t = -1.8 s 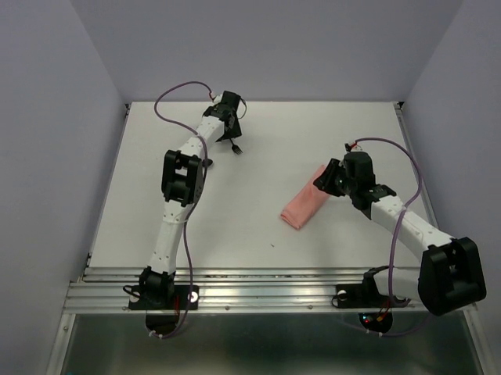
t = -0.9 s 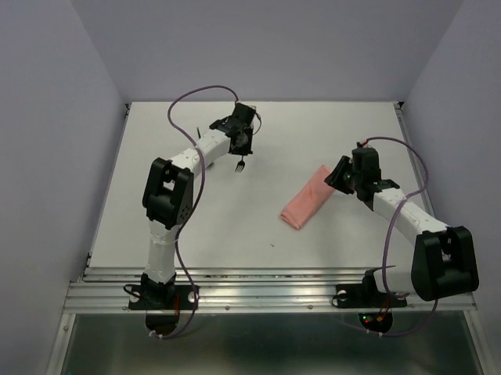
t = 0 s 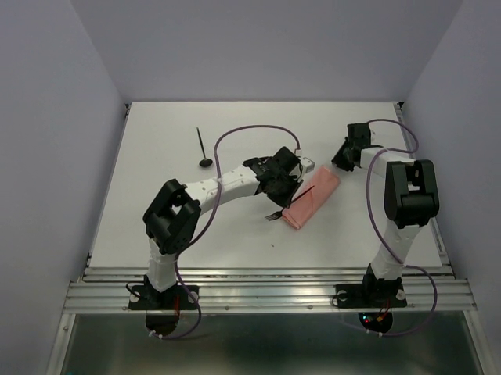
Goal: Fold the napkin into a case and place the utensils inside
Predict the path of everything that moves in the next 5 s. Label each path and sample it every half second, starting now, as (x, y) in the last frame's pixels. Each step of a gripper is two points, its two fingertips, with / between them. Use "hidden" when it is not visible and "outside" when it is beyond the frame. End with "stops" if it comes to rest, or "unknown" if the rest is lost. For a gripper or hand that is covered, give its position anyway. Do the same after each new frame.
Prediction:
black fork: (288, 204) (291, 202) (294, 201) (297, 199) (301, 196) stops
robot's left gripper: (288, 206)/(288, 206) (286, 208)/(286, 208) (290, 205)/(290, 205) (296, 202)/(296, 202) (301, 199)/(301, 199) (304, 199)/(304, 199) (305, 198)/(305, 198) (305, 194)/(305, 194) (305, 190)/(305, 190) (301, 188)/(308, 192) (292, 188)/(304, 195)

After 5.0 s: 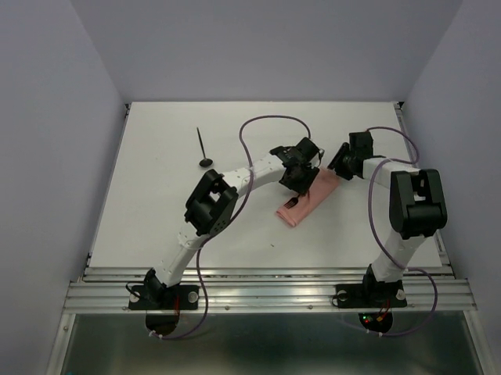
black spoon: (203, 150) (203, 150) (203, 150) (203, 151) (203, 153) (226, 150) (265, 176) (284, 198) (286, 206) (285, 211) (286, 214)
robot's left gripper: (292, 188)/(304, 195) (264, 158)/(284, 165) (196, 154)/(215, 151) (196, 156)/(207, 154) (203, 150)/(203, 150) (212, 148)/(212, 148) (264, 169)/(264, 169) (283, 187)/(283, 187) (291, 208)/(291, 208) (288, 213)/(288, 213) (287, 215)/(287, 215)
robot's right gripper: (330, 167)/(338, 172) (338, 159)/(352, 168) (336, 157)/(350, 166) (335, 160)/(349, 168) (334, 160)/(348, 168) (334, 160)/(347, 168) (333, 160)/(346, 168) (338, 163)/(353, 171) (338, 167)/(345, 171) (337, 171)/(342, 173) (335, 169)/(340, 172)

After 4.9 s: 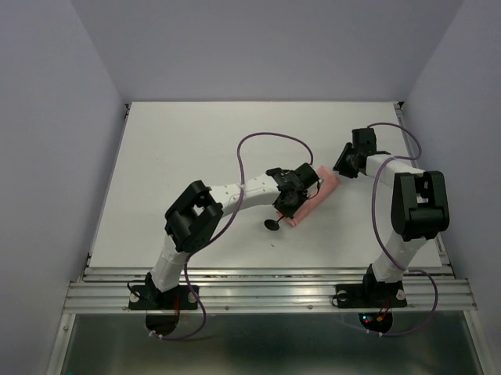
black spoon: (284, 215) (292, 210) (297, 207) (302, 203) stops
robot's left gripper: (287, 215)/(287, 215) (296, 211)/(296, 211) (303, 206)/(303, 206) (305, 203)/(305, 203) (308, 201)/(308, 201) (306, 200)/(309, 202) (304, 201)/(309, 204) (299, 203)/(305, 207) stops

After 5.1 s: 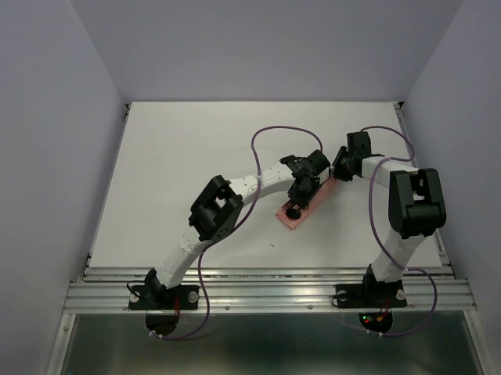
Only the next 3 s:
robot's left gripper: (300, 205)/(304, 208) (301, 207)/(302, 208) (305, 205)/(306, 205) (306, 203)/(308, 205) (303, 200)/(309, 204) (305, 186)/(311, 190) (281, 149)/(289, 153)
robot's right gripper: (328, 173)/(333, 175) (328, 173)/(333, 175) (328, 173)/(333, 175) (328, 173)/(333, 175) (331, 170)/(340, 175) (339, 146)/(358, 157) (365, 132)/(388, 148)

